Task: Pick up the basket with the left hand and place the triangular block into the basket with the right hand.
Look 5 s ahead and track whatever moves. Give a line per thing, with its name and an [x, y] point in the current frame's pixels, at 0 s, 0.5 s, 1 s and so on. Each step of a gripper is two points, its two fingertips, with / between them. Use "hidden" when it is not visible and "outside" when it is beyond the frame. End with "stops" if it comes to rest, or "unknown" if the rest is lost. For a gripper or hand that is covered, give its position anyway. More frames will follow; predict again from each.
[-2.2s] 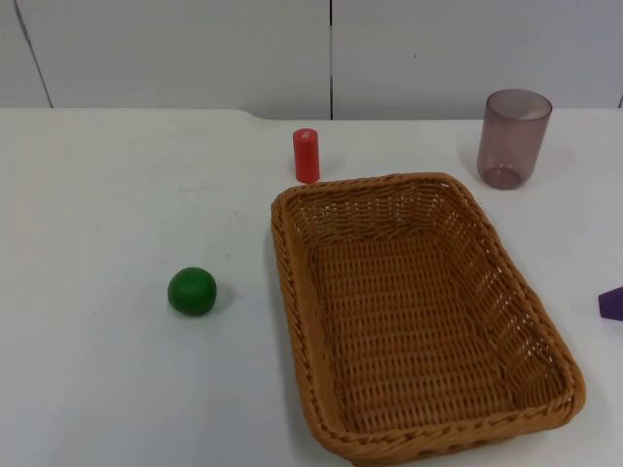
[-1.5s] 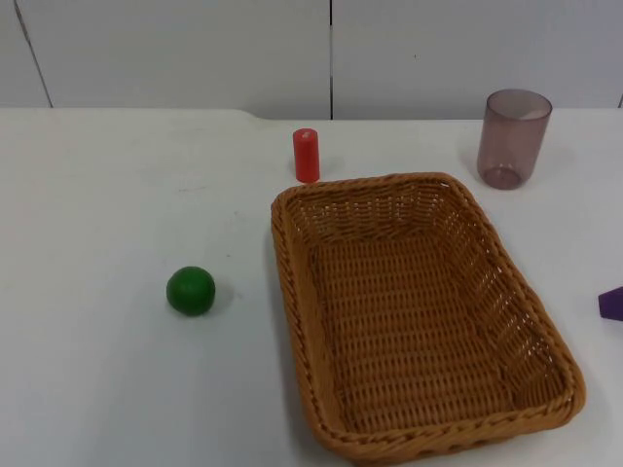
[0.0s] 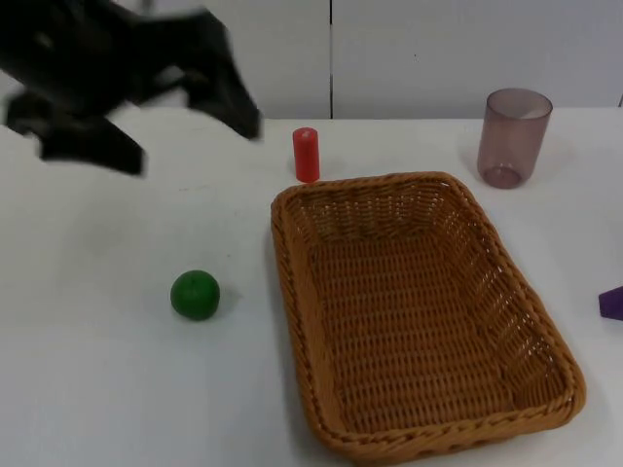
brown wicker basket: [415, 315] [415, 315] [415, 315] [415, 315] [422, 315] [435, 253] [370, 217] [320, 217] stops
robot's left gripper: [136, 148]/[230, 118] [259, 266]/[348, 238] [287, 327]/[369, 286] [291, 349]/[369, 301] [326, 334]/[336, 328] [341, 275]/[352, 269] [271, 209]/[282, 202] [211, 218]/[223, 212] stops

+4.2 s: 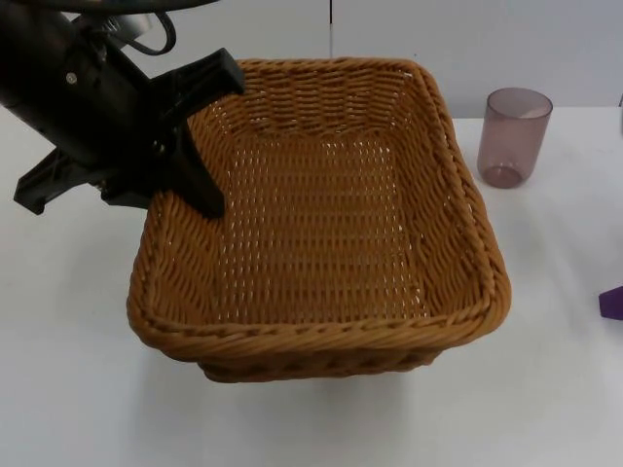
purple triangular block: [621, 305] [621, 305] [620, 303] [621, 252] hidden hidden [340, 92] [340, 117] [340, 158] [340, 191] [340, 191]
robot's right gripper: outside outside outside outside outside outside outside [355, 165]/[375, 148] [336, 184]/[390, 136] [337, 138]/[397, 88] outside

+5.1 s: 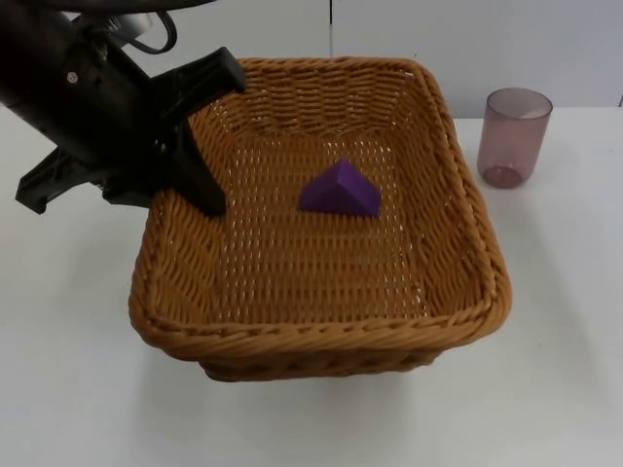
brown wicker basket: [319, 219] [318, 217] [317, 215] [339, 239] [376, 274] [413, 253] [411, 277] [407, 284] [403, 291] [400, 297] [400, 297]
purple triangular block: [340, 191] [340, 190] [339, 187] [349, 214] [377, 251] [412, 232] [410, 257] [407, 265] [404, 273] [402, 279] [402, 279]
robot's left gripper: [213, 217]/[224, 211] [212, 216]/[224, 210] [212, 212]/[223, 206] [230, 241]/[241, 235] [272, 283]/[281, 278] [313, 265]/[322, 260] [311, 289]/[321, 284] [301, 304]/[324, 293] [302, 300]/[382, 264] [242, 259]/[331, 239] [136, 104]/[236, 112]

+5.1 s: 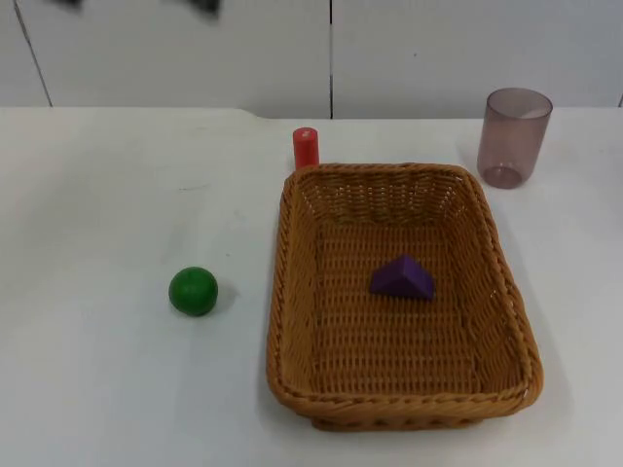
robot's left gripper: [110, 26]/[216, 34] outside stops

